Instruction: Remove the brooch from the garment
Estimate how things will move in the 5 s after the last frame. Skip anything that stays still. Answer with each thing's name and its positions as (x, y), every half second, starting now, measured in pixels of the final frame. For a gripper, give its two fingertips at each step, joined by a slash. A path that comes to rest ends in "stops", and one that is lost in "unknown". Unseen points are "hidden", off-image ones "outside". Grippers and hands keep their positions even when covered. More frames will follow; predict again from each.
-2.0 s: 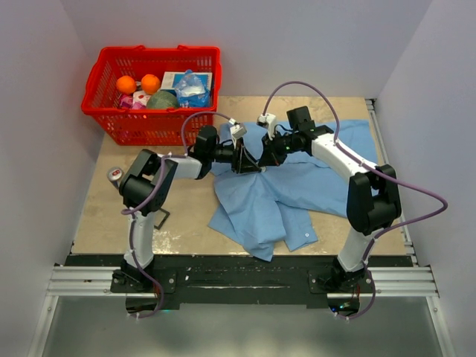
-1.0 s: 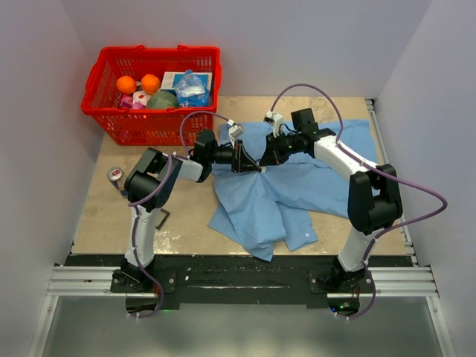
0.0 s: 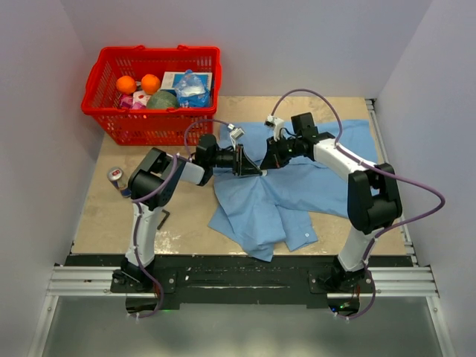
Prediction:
small round brooch: (264, 173) (266, 176) (268, 179) (265, 177) (263, 174) (261, 177) (260, 180) (261, 177) (260, 176) hidden (261, 150)
robot's left gripper: (262, 171)/(262, 171) (262, 174)/(262, 175) (262, 177)/(263, 177) (259, 180)/(260, 180) (251, 172)/(253, 174) (255, 171)/(258, 177) (257, 175)/(258, 180) (249, 172)/(252, 179) (237, 183)/(241, 189) (239, 181)/(242, 187) (235, 180)/(238, 186)
robot's right gripper: (260, 168)/(261, 168) (261, 171)/(261, 171) (261, 173)/(261, 173) (262, 176)/(262, 176) (264, 170)/(264, 170) (257, 173)/(257, 173) (258, 175)/(258, 175) (261, 172)/(261, 172) (258, 174)/(259, 173) (252, 175)/(252, 174) (260, 155)/(260, 155)

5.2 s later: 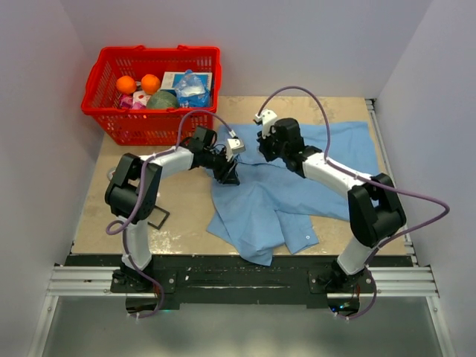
small round brooch: (261, 150) (298, 123) (296, 125) (280, 145) (268, 178) (256, 210) stops
blue shirt: (290, 182) (291, 180) (293, 172) (293, 166) (294, 166) stops
robot's left gripper: (238, 177)/(240, 183) (258, 192)/(257, 195) (269, 175)/(269, 179) (230, 162)/(232, 171) (239, 180)/(242, 187) (243, 192)/(247, 196) (249, 196)/(251, 200) (255, 189)/(256, 193) (248, 202)/(251, 206) (253, 199)/(256, 204) (253, 201)/(255, 206)
robot's right gripper: (262, 148)/(262, 148) (299, 121)/(299, 121) (303, 120)/(303, 120) (273, 144)/(274, 144) (253, 195)/(253, 195) (255, 210)/(255, 210) (256, 205)/(256, 205) (255, 203)/(256, 203) stops

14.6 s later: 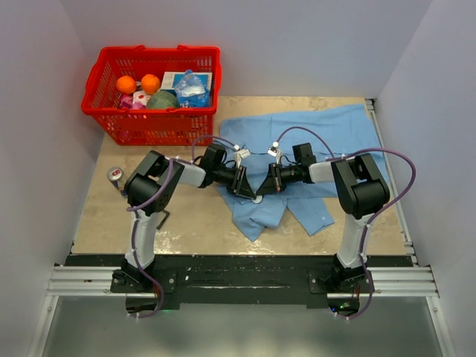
small round brooch: (257, 199) (258, 197) (258, 196) (259, 196) (258, 196) (257, 192) (255, 182) (256, 170) (255, 170) (247, 171) (205, 181)
robot's left gripper: (254, 196)/(255, 197) (254, 196)/(255, 196) (257, 194)/(258, 194) (256, 194)/(257, 195) (255, 195)/(256, 196) (255, 195)/(258, 199) (244, 176)/(247, 182) (249, 160)/(251, 166) (253, 164)/(254, 166) (254, 165)/(254, 165) (194, 167)/(194, 167)
robot's right gripper: (256, 194)/(256, 194) (256, 193)/(256, 193) (258, 190)/(258, 190) (258, 190)/(258, 190) (257, 190)/(257, 190) (257, 189)/(257, 189) (256, 174)/(256, 174) (255, 166)/(255, 165) (255, 165)/(255, 165) (254, 165)/(255, 164) (265, 158)/(274, 150)

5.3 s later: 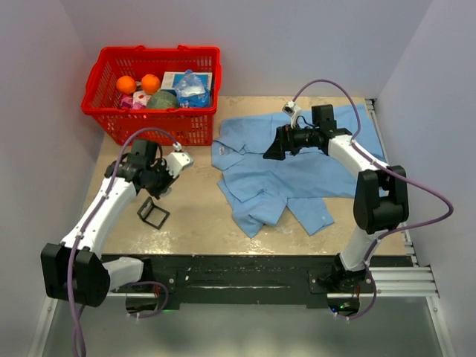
small round brooch: (165, 191) hidden hidden hidden hidden hidden hidden hidden hidden (151, 218) (151, 218)
robot's left gripper: (165, 190)/(165, 190) (154, 204)/(154, 204) (151, 206)/(151, 206) (152, 208)/(152, 208) (150, 212)/(150, 212) (150, 210)/(150, 210) (149, 212)/(149, 212) (146, 212)/(151, 218) (154, 216)/(159, 222) (179, 182)/(189, 197) (202, 122)/(218, 139)
robot's right gripper: (264, 156)/(274, 150) (263, 154)/(275, 148) (265, 160)/(277, 155) (265, 161)/(278, 156) (265, 161)/(278, 156) (265, 161)/(278, 156) (265, 161)/(278, 156) (265, 161)/(278, 156) (265, 162)/(278, 156) (273, 153)/(291, 148) (287, 123)/(310, 117)

